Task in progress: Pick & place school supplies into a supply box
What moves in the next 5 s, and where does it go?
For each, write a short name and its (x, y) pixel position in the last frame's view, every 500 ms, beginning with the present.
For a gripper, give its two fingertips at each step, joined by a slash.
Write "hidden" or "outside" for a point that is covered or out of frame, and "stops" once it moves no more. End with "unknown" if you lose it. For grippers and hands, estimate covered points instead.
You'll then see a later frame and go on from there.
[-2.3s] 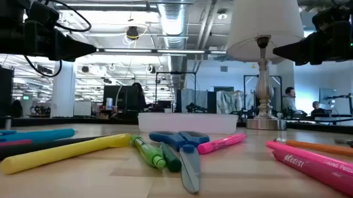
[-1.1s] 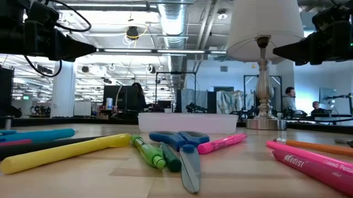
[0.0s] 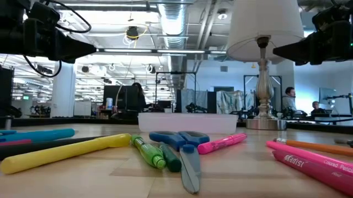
robot's left gripper: (96, 50)/(94, 49) (96, 52)/(94, 47) (91, 42)/(87, 37) outside outside (140, 44)/(134, 46) (127, 68)/(123, 70) (129, 63)/(126, 66) (132, 60)/(130, 63) stops
robot's right gripper: (273, 52)/(273, 52) (273, 52)/(273, 52) (274, 50)/(274, 50) outside outside (241, 58)/(241, 58) (283, 98)/(283, 98) (341, 100)/(341, 100) outside outside outside

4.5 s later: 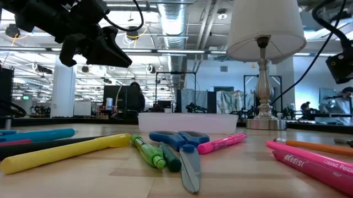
gray pen: (349, 142) (349, 142) (343, 142) (329, 140) (312, 124) (295, 109) (258, 103) (215, 100) (193, 102) (185, 105) hidden
robot's right gripper: outside outside outside (351, 149)/(351, 149) (311, 140)/(311, 140) (297, 114)/(297, 114) (237, 93)/(237, 93) (197, 89)/(197, 89) (195, 110)/(195, 110) (191, 109)/(191, 109) (190, 109)/(190, 107)

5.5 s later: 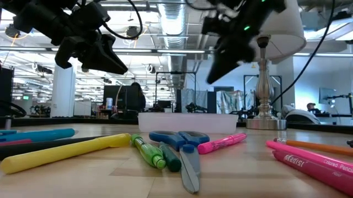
yellow pencil: hidden hidden hidden hidden hidden hidden hidden hidden hidden (14, 131) (24, 131)
robot's left gripper: (128, 69)/(125, 71) (126, 67)/(123, 66) (126, 65)/(123, 65) (100, 80)/(96, 74) (51, 87)/(47, 79) outside outside outside outside outside (30, 127)/(30, 128)
robot's right gripper: (210, 83)/(209, 82) (269, 58)/(265, 58) (307, 59)/(302, 60) (310, 88)/(304, 86) (298, 77)/(294, 75) (275, 72)/(272, 70) stops

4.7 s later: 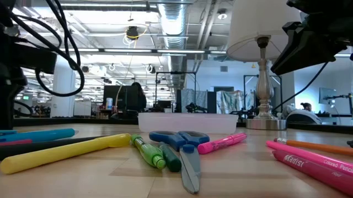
yellow pencil: (14, 131) (31, 130) (31, 130) (29, 131) (29, 131) (29, 131) (29, 131) (29, 131) (30, 131) (33, 131) (36, 131)
robot's left gripper: (8, 132)/(6, 134) (41, 126)/(41, 126) (1, 131)/(1, 132) outside outside outside outside outside outside (11, 136)/(10, 136) (16, 132)/(15, 132)
robot's right gripper: (274, 73)/(271, 71) (274, 73)/(271, 71) (274, 73)/(271, 71) (274, 72)/(271, 70) (273, 71)/(270, 69) (266, 80)/(264, 78) (263, 83)/(261, 81) stops

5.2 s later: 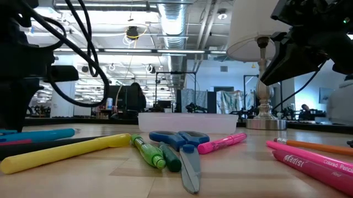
yellow pencil: (37, 131) (43, 132) (62, 133) (91, 134) (91, 134) (86, 134) (79, 134) (66, 134) (63, 134) stops
blue marker: (35, 136) (35, 136) (43, 136) (59, 137) (59, 137) (55, 138) (52, 139) stops
dark green felt-tip pen: hidden hidden hidden hidden (93, 122) (79, 126) (68, 129) stops
robot's left gripper: (14, 141)/(13, 141) (21, 139)/(20, 140) (77, 130)/(76, 130) (89, 128)/(88, 128) (117, 124)/(110, 127) (132, 140)/(128, 142) (112, 140)/(109, 142) (67, 131)/(63, 133) (54, 115)/(50, 117) (50, 122)/(44, 123) (44, 131)/(38, 133)

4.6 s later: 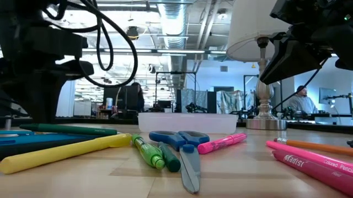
yellow pencil: (63, 134) (63, 134) (63, 134) (63, 134) (63, 134) (63, 134) (63, 134) (63, 134) (82, 121) (130, 95) (171, 87)
robot's left gripper: (50, 124)/(44, 126) (43, 131)/(37, 133) (48, 130)/(30, 134) (50, 137)/(36, 139) (58, 141)/(54, 142) (62, 141)/(60, 141) (69, 140)/(68, 140) (70, 140)/(70, 140) (100, 120)/(99, 120) (159, 83)/(159, 83) (189, 67)/(189, 67)

